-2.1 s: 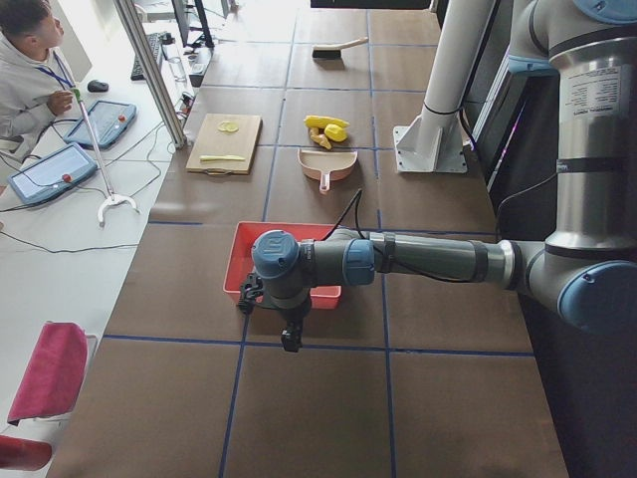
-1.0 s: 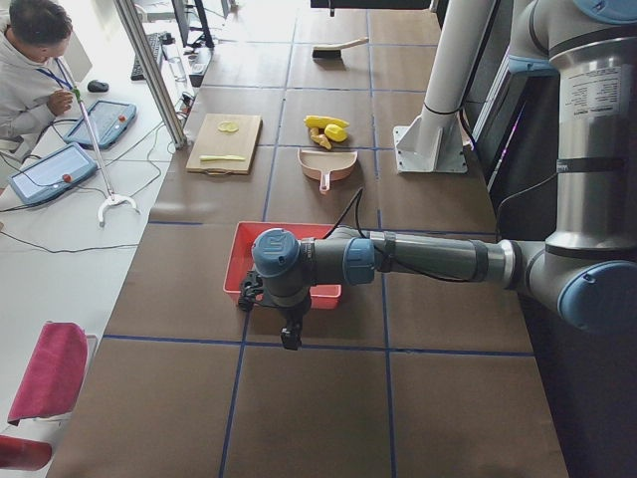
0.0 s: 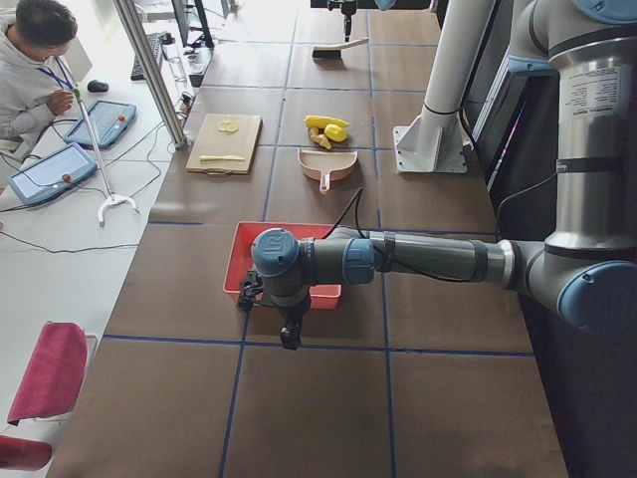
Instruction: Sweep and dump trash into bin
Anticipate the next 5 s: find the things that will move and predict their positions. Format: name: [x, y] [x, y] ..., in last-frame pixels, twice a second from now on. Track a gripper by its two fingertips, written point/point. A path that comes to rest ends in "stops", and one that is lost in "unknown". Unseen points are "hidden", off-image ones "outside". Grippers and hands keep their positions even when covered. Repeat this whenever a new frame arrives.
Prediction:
robot's left gripper: [298, 343]/[306, 308] [298, 343]/[306, 308] [298, 342]/[306, 307] [297, 342]/[305, 307] [291, 336]/[300, 302] [273, 323]/[286, 290] [254, 288]/[275, 261] [254, 224]/[281, 208] [279, 173]/[303, 161] [293, 158]/[318, 152] [303, 162]/[328, 160]
robot's right gripper: [351, 46]/[350, 38] [354, 55]/[353, 46] [355, 56]/[355, 51] stops

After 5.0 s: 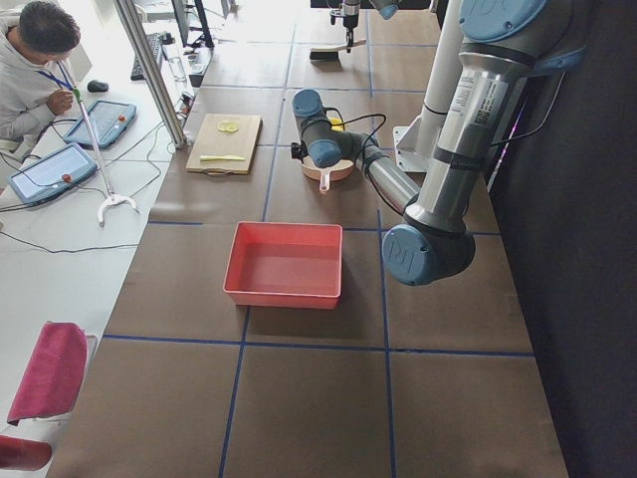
robot's left gripper: [304, 162]/[329, 161] [310, 171]/[334, 170] [315, 180]/[339, 179] [319, 187]/[343, 185] [322, 186]/[342, 184] [328, 185]/[336, 184] [323, 186]/[331, 185] [321, 186]/[330, 185] [322, 181]/[330, 180] stops

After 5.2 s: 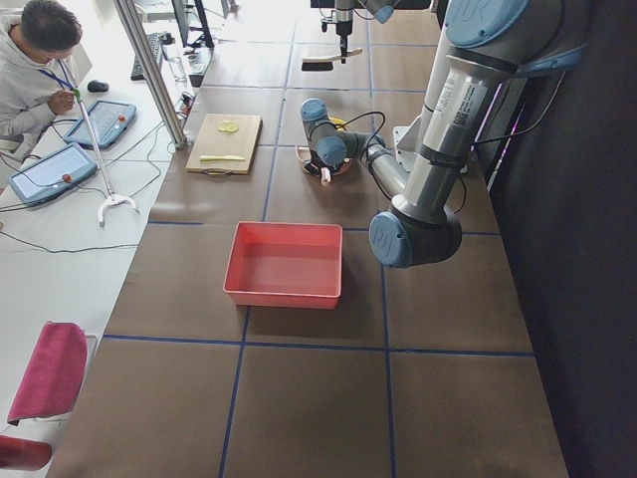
hand brush with black bristles: [326, 62] [331, 81] [336, 100] [340, 116] [340, 122] [340, 126] [340, 131] [340, 135] [340, 139] [340, 144] [340, 146]
yellow toy corn cob: [325, 122] [325, 122] [325, 122] [325, 123] [324, 128] [324, 132] [323, 137] [322, 141] [321, 145] [321, 149] [320, 152]
robot's right gripper: [347, 67]/[347, 65] [349, 91]/[349, 89] [354, 111]/[354, 108] [356, 124]/[356, 121] [356, 127]/[356, 124] [355, 133]/[355, 130] [354, 137]/[354, 134] [354, 143]/[355, 141] [357, 148]/[357, 145] [356, 152]/[357, 149] [356, 155]/[356, 152]

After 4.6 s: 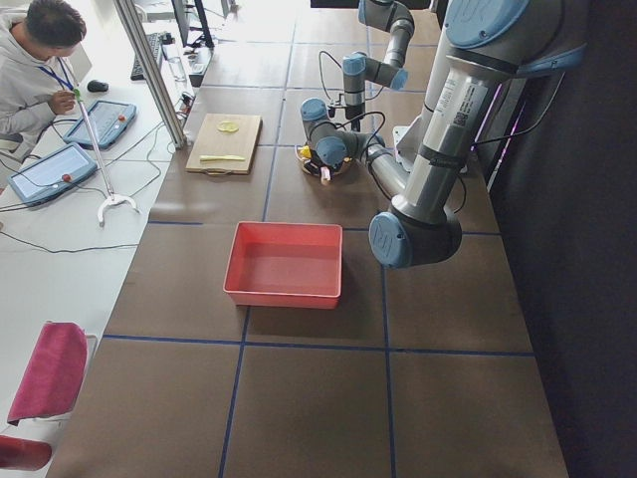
hand brush with black bristles: [340, 144] [340, 146] [339, 141] [338, 136] [337, 131] [337, 125] stops
beige dustpan: [324, 162] [324, 162] [324, 162] [324, 162] [324, 161] [324, 159] [321, 154] [315, 146] [305, 144] [291, 154] [276, 173]
yellow toy corn cob: [320, 150] [320, 152] [320, 152] [320, 151] [320, 150] [320, 148] [317, 144] [310, 137] [300, 135] [286, 143] [271, 160]
tan toy ginger root: hidden hidden hidden hidden hidden hidden hidden hidden hidden [280, 157] [264, 174]
robot's left gripper: [323, 179]/[331, 178] [323, 179]/[331, 178] [323, 179]/[331, 178] [323, 179]/[331, 178] [323, 178]/[331, 177] [323, 175]/[331, 174] [321, 173]/[329, 172] [316, 165]/[325, 164] [309, 166]/[318, 164] [298, 176]/[307, 173] [282, 197]/[292, 194]
robot's right gripper: [356, 153]/[356, 150] [356, 155]/[356, 152] [356, 153]/[357, 151] [356, 144]/[357, 141] [351, 134]/[351, 131] [354, 129]/[354, 126] stops

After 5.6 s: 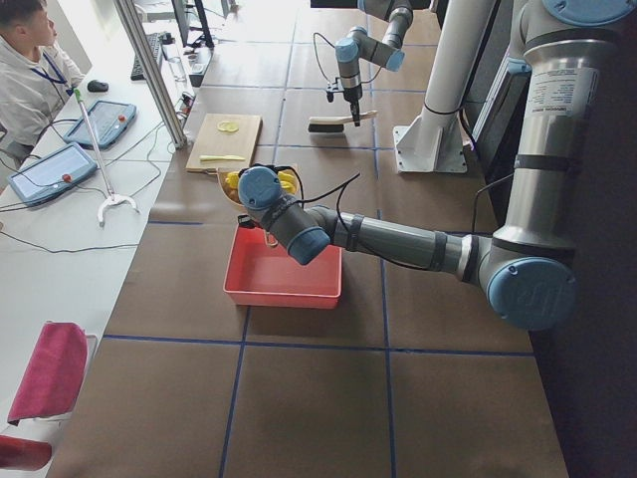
beige dustpan: [260, 194] [252, 219] [254, 238] [257, 256] [260, 273] [265, 286] [267, 289] [262, 269] [255, 238] [256, 209] [270, 190]
yellow toy corn cob: [253, 179] [246, 205] [250, 225] [256, 244] [262, 260] [279, 249] [286, 246] stops
yellow toy potato: [285, 183] hidden hidden hidden [287, 263] [312, 255] [320, 253] stops
tan toy ginger root: [246, 195] hidden hidden hidden hidden [317, 275] stops
robot's left gripper: [264, 226]/[275, 224] [251, 255]/[263, 254] [240, 280]/[253, 281] [246, 291]/[258, 292] [251, 301]/[263, 302] [244, 312]/[257, 314] [242, 310]/[255, 313] [246, 294]/[259, 296] [249, 269]/[262, 269] [255, 240]/[267, 239] [272, 208]/[283, 206]

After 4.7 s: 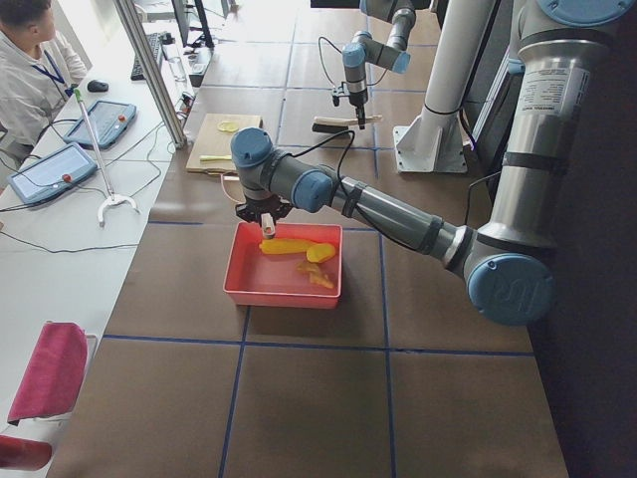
beige dustpan: [260, 195] [280, 184] [299, 173] [319, 162] [323, 162] [325, 163] stops
robot's left gripper: [263, 225]/[274, 224] [283, 194]/[293, 193] [304, 185]/[313, 184] [317, 181]/[326, 180] [323, 178]/[332, 177] [326, 179]/[334, 178] [323, 179]/[336, 178] [317, 171]/[341, 170] [307, 164]/[331, 163] [281, 174]/[307, 172] [252, 207]/[280, 202]

